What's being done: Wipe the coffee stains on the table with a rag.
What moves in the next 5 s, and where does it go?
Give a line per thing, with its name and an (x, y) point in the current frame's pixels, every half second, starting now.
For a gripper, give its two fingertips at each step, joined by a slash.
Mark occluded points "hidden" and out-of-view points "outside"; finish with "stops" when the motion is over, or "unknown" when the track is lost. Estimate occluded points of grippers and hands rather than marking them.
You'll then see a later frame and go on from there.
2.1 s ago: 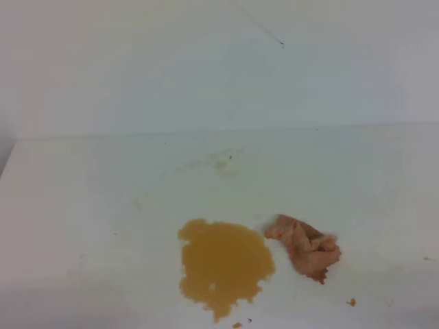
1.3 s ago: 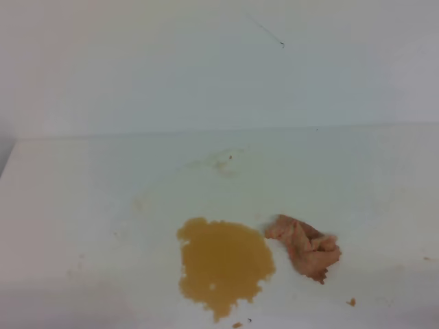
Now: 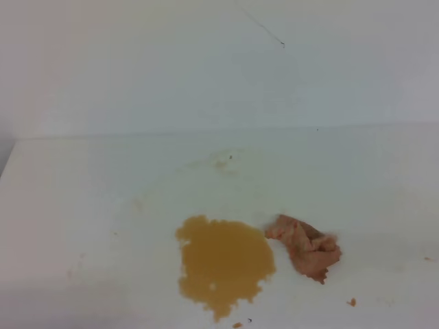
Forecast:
pinkish-brown rag: (306, 247) (306, 247) (306, 247) (306, 247) (306, 247) (306, 248) (290, 251) (259, 248) (225, 240) (197, 238) (197, 265)
robot's right gripper: outside outside outside (401, 202)/(404, 201) (295, 217)/(329, 198) (288, 241)/(311, 227) (287, 242)/(287, 242) (246, 251)/(246, 250) (215, 246)/(215, 246) (179, 236)/(179, 235) (176, 292)/(176, 291)

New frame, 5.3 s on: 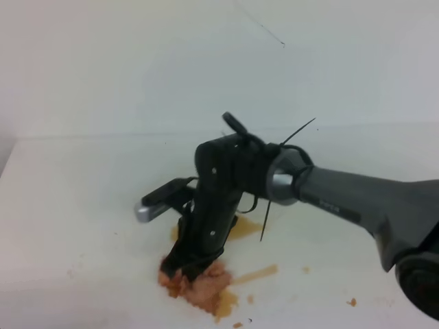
pinkish-brown rag: (197, 282) (180, 249) (160, 220) (190, 218) (214, 212) (229, 199) (244, 186) (271, 219) (211, 246) (215, 264) (233, 278)
robot's right gripper: (197, 275)/(197, 275) (213, 242)/(213, 242) (162, 213)/(162, 213) (184, 227)/(185, 227) (225, 213)/(226, 213) (235, 184)/(235, 184) (248, 168)/(249, 168) (265, 213)/(265, 213) (216, 250)/(217, 249) (205, 263)/(207, 261) (202, 297)/(204, 294)

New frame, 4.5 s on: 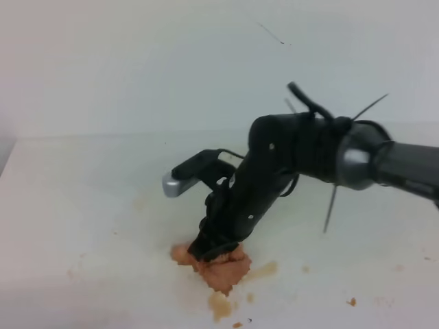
pinkish-brown rag: (215, 264) (233, 278) (261, 278) (298, 249) (329, 235) (325, 244) (322, 254) (320, 259) stops
robot's right gripper: (205, 263)/(207, 261) (202, 297)/(204, 294) (258, 268)/(261, 267) (298, 220)/(300, 218) (327, 210)/(334, 205) (321, 198)/(353, 181) (381, 124)/(385, 122) outside outside outside outside

